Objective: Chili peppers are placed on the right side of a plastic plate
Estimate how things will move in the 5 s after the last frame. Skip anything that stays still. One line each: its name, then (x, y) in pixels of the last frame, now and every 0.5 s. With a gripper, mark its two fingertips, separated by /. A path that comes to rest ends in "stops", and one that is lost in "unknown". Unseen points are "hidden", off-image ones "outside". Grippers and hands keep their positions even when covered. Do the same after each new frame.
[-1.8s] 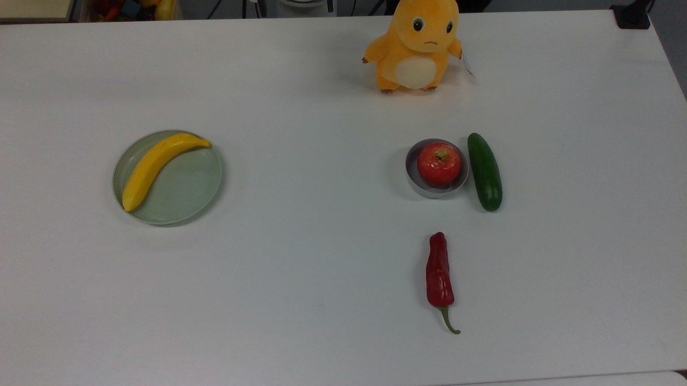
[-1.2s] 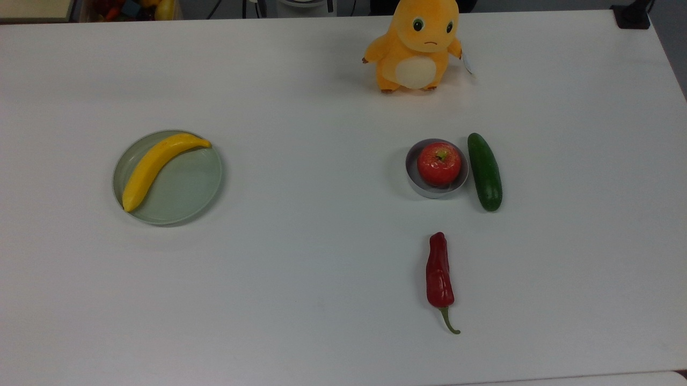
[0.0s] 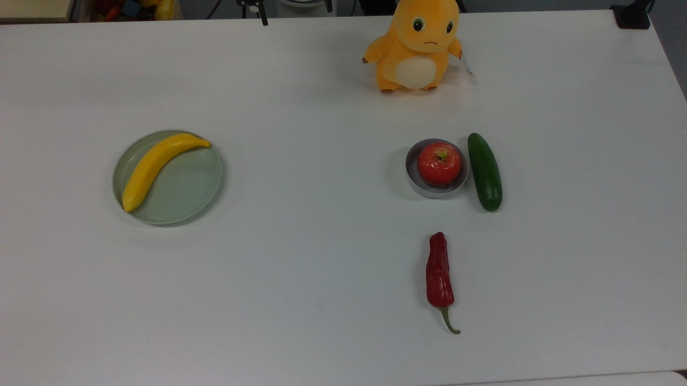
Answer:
red chili pepper: (439, 279) (439, 279) (439, 279) (439, 279) (439, 279) (439, 279) (439, 279) (439, 279) (450, 283) (452, 283) (413, 268)
gripper: (267, 23)/(325, 11) (290, 67)/(344, 52) (334, 128)/(391, 119) (375, 189)/(433, 182) (393, 225)/(449, 219) (408, 242)/(461, 238) (413, 260)/(464, 256) (419, 266)/(468, 261) (432, 270)/(456, 267) (435, 270)/(451, 268) (410, 258)/(429, 256)

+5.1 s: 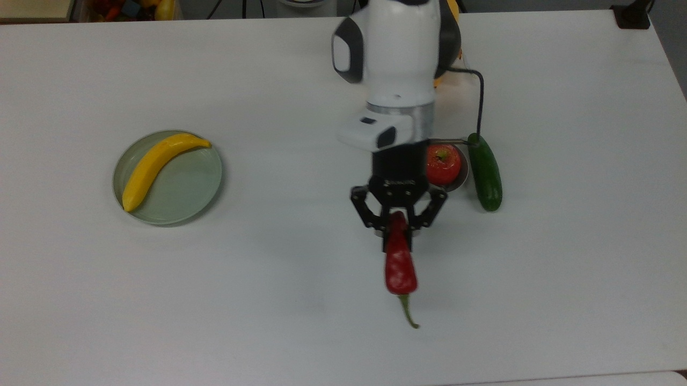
red chili pepper: (400, 263) (314, 223) (212, 185) (112, 161) (70, 143) (66, 151) (69, 163) (78, 173) stops
gripper: (394, 252)/(414, 252) (311, 207)/(333, 211) (212, 160)/(233, 164) (111, 138)/(131, 141) (68, 121)/(84, 121) (64, 130)/(79, 131) (72, 146)/(86, 148) (77, 158)/(99, 161) (61, 154)/(103, 160) (36, 140)/(81, 147) (54, 70)/(92, 74)

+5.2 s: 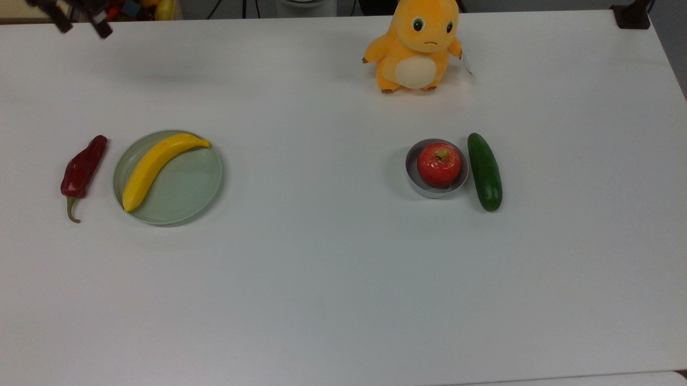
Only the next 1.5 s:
gripper: (67, 34)/(105, 40) outside outside outside

